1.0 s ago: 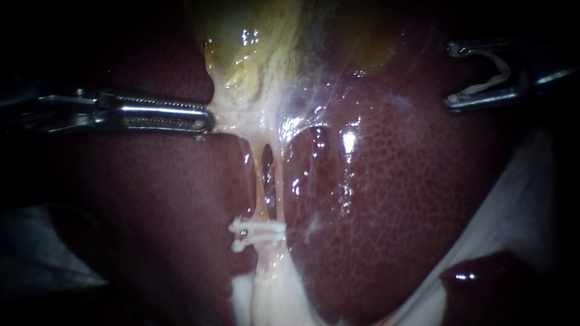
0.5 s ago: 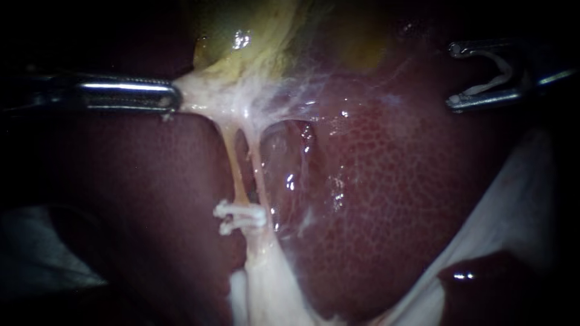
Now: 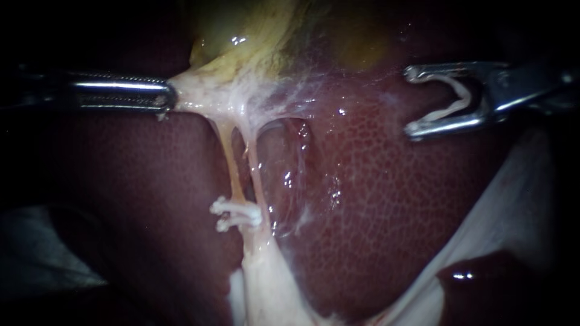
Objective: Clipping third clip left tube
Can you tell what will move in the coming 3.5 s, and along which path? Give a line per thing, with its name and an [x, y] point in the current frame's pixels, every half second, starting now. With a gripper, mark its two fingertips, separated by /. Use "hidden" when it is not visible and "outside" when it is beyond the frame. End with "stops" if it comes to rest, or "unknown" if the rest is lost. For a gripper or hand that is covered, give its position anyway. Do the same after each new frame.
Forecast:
white surgical clip: [442, 99] [339, 150] [304, 161] [270, 171] [247, 181] [236, 175] [234, 170] [229, 163]
right gripper: [405, 73]/[407, 133] [302, 126]/[300, 184] [271, 138]/[268, 191] [241, 151]/[236, 198] [217, 160]/[210, 209] [203, 156]/[201, 201] [198, 159]/[197, 188] [193, 160]/[193, 170]

